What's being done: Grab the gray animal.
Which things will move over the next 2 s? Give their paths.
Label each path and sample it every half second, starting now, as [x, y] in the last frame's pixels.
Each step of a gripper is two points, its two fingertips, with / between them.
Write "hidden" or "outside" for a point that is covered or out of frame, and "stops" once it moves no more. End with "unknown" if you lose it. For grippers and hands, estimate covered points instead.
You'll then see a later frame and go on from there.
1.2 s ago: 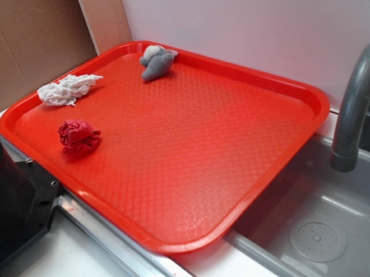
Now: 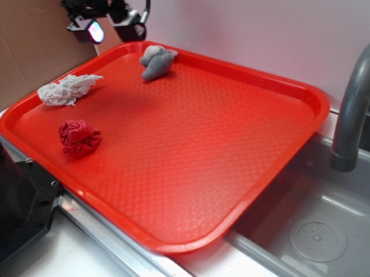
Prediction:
gray plush animal: [157, 62] [157, 62] [157, 63] [147, 59] [124, 39]
robot's right gripper: [104, 41]/[137, 38] [131, 52]/[164, 47] [146, 62]/[179, 59] [144, 68]/[169, 70] [99, 14]/[123, 17]

